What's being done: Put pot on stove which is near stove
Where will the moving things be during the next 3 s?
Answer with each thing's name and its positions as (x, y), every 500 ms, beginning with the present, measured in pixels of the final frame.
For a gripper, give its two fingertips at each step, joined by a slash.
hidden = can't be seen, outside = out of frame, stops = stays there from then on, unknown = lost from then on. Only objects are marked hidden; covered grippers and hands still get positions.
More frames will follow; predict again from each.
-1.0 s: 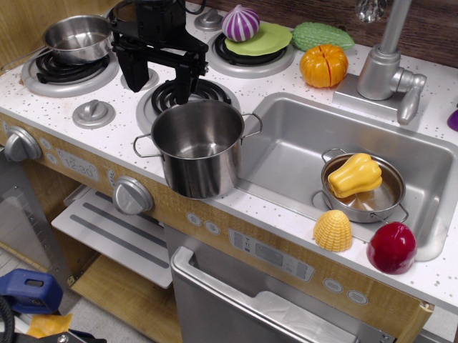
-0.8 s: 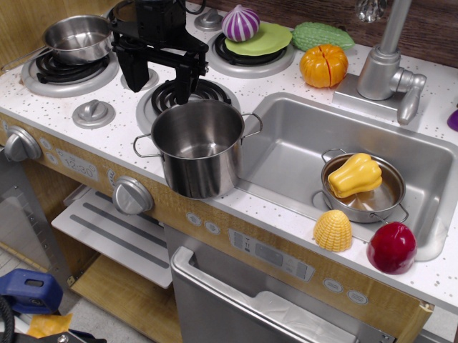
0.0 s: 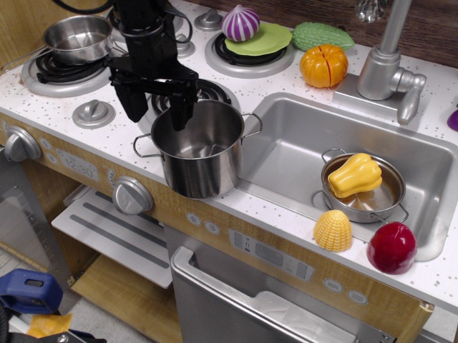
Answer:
tall steel pot: (199, 148) (199, 148) (197, 148) (196, 141) (188, 121) (173, 96) (175, 85)
black gripper: (136, 121)/(179, 130) (140, 139)/(175, 146) (154, 149)/(163, 151) (152, 143)/(162, 146) (145, 116)/(154, 119) (133, 89)/(142, 92) (137, 78)/(145, 81)

